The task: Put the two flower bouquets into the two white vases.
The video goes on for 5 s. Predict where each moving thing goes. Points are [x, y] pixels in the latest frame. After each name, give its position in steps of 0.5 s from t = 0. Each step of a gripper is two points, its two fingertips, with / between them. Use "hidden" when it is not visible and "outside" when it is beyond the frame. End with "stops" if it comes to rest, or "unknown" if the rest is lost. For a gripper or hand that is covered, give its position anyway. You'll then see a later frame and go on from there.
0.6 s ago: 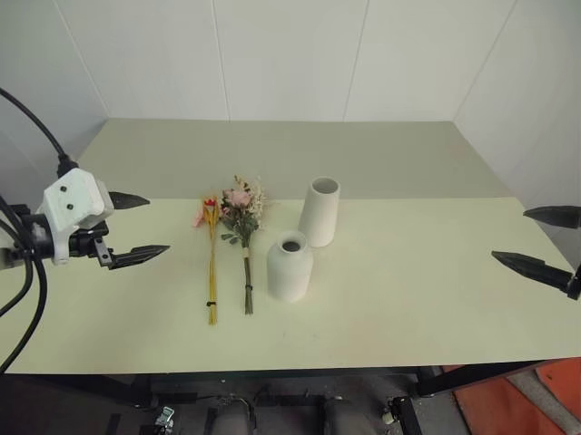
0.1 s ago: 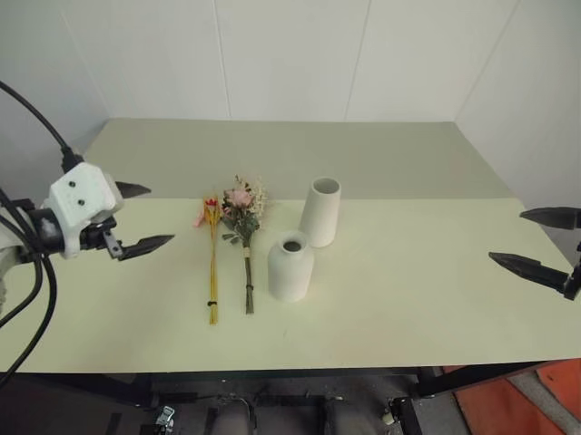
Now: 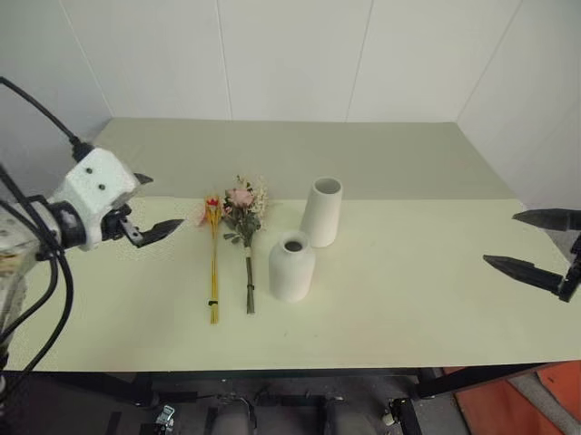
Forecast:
yellow wheat bouquet with pink flowers: [212, 249] [212, 249] [212, 249] [177, 194] [133, 126] [179, 65] [275, 52] [334, 59] [342, 76] [345, 101] [329, 141]
left gripper: [153, 180]/[184, 219] [175, 211]/[204, 233] [196, 241]/[224, 247] [171, 197]/[188, 200] [133, 137]/[142, 138] [183, 82]/[189, 83] [283, 73]/[289, 74] [339, 82]/[345, 83] [343, 104]/[351, 105] [338, 124]/[352, 130] [291, 139]/[321, 161]
right gripper: [512, 217]/[483, 256] [479, 211]/[456, 256] [447, 206]/[429, 256] [461, 206]/[440, 257] [475, 206]/[451, 256] [481, 216]/[452, 265] [485, 226]/[452, 274] [487, 231]/[451, 277] [491, 231]/[454, 275] stops

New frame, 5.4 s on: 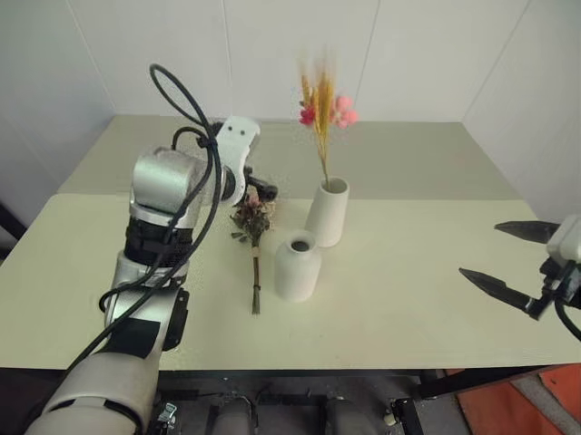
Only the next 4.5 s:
pink rose bouquet with green stems: [245, 233] [245, 233] [255, 233] [237, 183] [232, 27] [281, 54] [297, 86] [303, 128] [297, 150] [296, 163]
left gripper: [229, 163]/[271, 185] [240, 228]/[266, 243] [251, 248]/[260, 250] [231, 201]/[237, 203] [259, 58]/[263, 61] [303, 105]/[308, 110] [309, 153]/[315, 159] [293, 190]/[299, 205] [260, 198]/[269, 226] [214, 196]/[225, 234]
right gripper: [494, 227]/[458, 268] [490, 227]/[456, 269] [496, 231]/[461, 274] [497, 231]/[462, 274] [492, 231]/[459, 275] [500, 249]/[470, 298] [514, 257]/[481, 305] [519, 256]/[485, 304] [521, 256]/[487, 304] [535, 256]/[500, 302]

